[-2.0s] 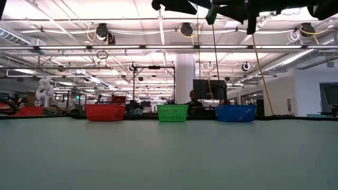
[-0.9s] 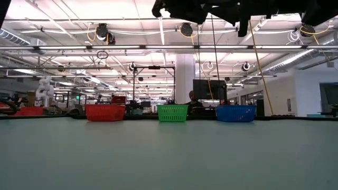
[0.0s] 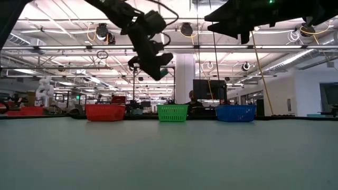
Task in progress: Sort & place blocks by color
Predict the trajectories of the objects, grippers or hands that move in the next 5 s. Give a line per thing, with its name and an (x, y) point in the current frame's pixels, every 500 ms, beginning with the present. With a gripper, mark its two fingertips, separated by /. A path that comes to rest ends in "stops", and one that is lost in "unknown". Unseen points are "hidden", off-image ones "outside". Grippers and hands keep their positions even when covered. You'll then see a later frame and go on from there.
small green block: (164, 72) (170, 84) hidden hidden hidden hidden hidden hidden hidden hidden hidden
robot's left gripper: (158, 79)/(160, 79) (164, 91)/(166, 90) (165, 87)/(175, 84) (174, 32)/(179, 23) (112, 8)/outside outside outside outside outside outside outside
robot's right gripper: (205, 19)/(208, 28) (205, 22)/(208, 31) (207, 28)/(208, 37) (255, 43)/(240, 57) (252, 44)/(237, 56) (246, 49)/(232, 57) (246, 48)/(233, 59) stops

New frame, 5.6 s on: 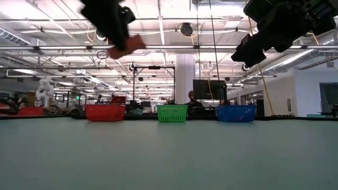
red rectangular block: (127, 46) (156, 47) (185, 47) (195, 41) (197, 39) (198, 39) (198, 39) (201, 43) (215, 64) (228, 85) (239, 102)
robot's left gripper: (129, 53)/(124, 51) (152, 62)/(153, 61) (188, 54)/(190, 52) (197, 42)/(199, 39) (200, 38)/(202, 34) (200, 37)/(202, 33) (201, 36)/(203, 32) (198, 40)/(202, 34) (178, 45)/(192, 40) (181, 54)/(198, 46) (181, 59)/(200, 48)
robot's right gripper: (245, 47)/(233, 58) (221, 58)/(227, 55) (204, 24)/(203, 30) (198, 25)/(198, 30) (195, 25)/(196, 31) (195, 26)/(196, 31) (196, 27)/(196, 31) (197, 33)/(197, 36) (214, 66)/(217, 65) (228, 83)/(234, 82) (228, 86)/(236, 85)

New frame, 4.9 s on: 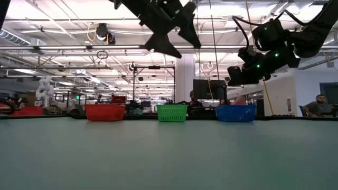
robot's left gripper: (182, 57)/(200, 47) (183, 57)/(201, 46) (185, 54)/(202, 45) (184, 56)/(197, 52) (183, 60)/(192, 55) (185, 56)/(184, 49) (182, 55)/(167, 45) (176, 65)/(162, 57) (174, 66)/(160, 58) (173, 66)/(158, 59) (172, 67)/(157, 60)
robot's right gripper: (228, 85)/(235, 84) (216, 84)/(222, 89) (241, 79)/(236, 97) (239, 45)/(235, 67) (260, 22)/(266, 63) outside outside outside outside outside outside

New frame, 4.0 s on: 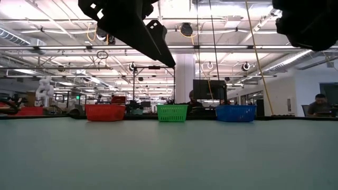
green triangular block: hidden hidden hidden hidden hidden (219, 61) (181, 68) (175, 78) hidden hidden hidden
robot's left gripper: (174, 66)/(160, 58) (173, 66)/(158, 59) (172, 67)/(157, 60) (171, 68)/(155, 62) (171, 68)/(155, 62) (148, 100)/(140, 109) (127, 91)/(126, 94) (127, 62)/(128, 53) (132, 56)/(135, 46) (138, 23)/(141, 6) (151, 27)/(157, 11)
robot's right gripper: outside outside outside outside (315, 94)/outside (208, 57)/(217, 60) (172, 65)/(178, 66) (171, 82)/(175, 83) (168, 88)/(176, 90) (167, 55)/(172, 59) (198, 44)/(200, 51)

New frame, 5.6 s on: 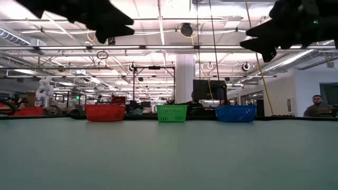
robot's left gripper: (136, 33)/(135, 24) (99, 43)/(98, 43) (83, 39)/(83, 38) (79, 46)/(78, 46) (78, 49)/(78, 49) (77, 54)/(77, 54) (79, 56)/(79, 56) stops
robot's right gripper: (246, 33)/(241, 43) (255, 47)/(255, 47) (263, 39)/(262, 39) (267, 42)/(267, 42) (273, 49)/(273, 49) (272, 51)/(272, 51) (272, 51)/(272, 51) (272, 48)/(272, 48) (271, 38)/(271, 38) stops

